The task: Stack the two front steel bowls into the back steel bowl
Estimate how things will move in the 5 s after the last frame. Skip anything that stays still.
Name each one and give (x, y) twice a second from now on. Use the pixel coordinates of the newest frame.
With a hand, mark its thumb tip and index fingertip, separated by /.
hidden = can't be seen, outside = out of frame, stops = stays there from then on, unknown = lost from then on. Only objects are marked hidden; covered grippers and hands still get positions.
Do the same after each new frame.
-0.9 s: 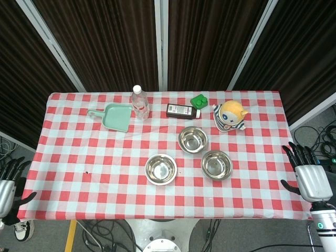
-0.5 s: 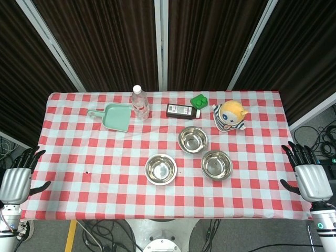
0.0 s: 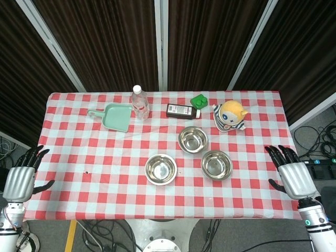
steel bowl: (217, 165) (217, 165) (217, 165) (217, 165) (217, 165) (216, 164) (217, 161) (219, 160) (210, 147) (199, 138) (195, 139)
left robot hand: (54, 181)/(49, 150) (50, 182)/(45, 151) (45, 182)/(39, 153) (41, 182)/(35, 153) (39, 182)/(33, 152) (38, 181)/(32, 152) (37, 181)/(32, 152) (38, 181)/(32, 152) (39, 180)/(32, 151) (37, 180)/(30, 151) (35, 180)/(28, 150)
right robot hand: (269, 180)/(265, 146) (245, 181)/(235, 161) (234, 179)/(225, 165) (231, 181)/(222, 167) (225, 179)/(216, 167) (221, 177)/(213, 166) (218, 174)/(213, 165) (219, 174)/(214, 164) (206, 160)/(201, 151) (196, 150)/(191, 143) (195, 150)/(190, 140)

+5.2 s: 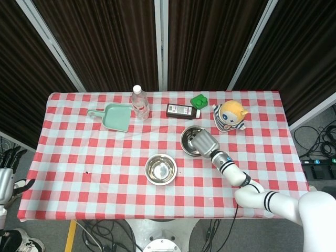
steel bowl: (161, 170) (161, 170) (161, 170) (161, 169) (161, 169) (160, 167) (159, 166) (160, 162) (176, 147) (201, 134) (196, 137)
right robot hand: (195, 150)/(190, 140) (186, 149)/(180, 142) (174, 162)/(166, 153) (169, 173)/(160, 164) (167, 177)/(158, 169) (164, 177)/(156, 168) (162, 176)/(154, 168) (164, 173)/(156, 164) (179, 160)/(172, 150) (201, 147)/(195, 137) (197, 147)/(191, 139)

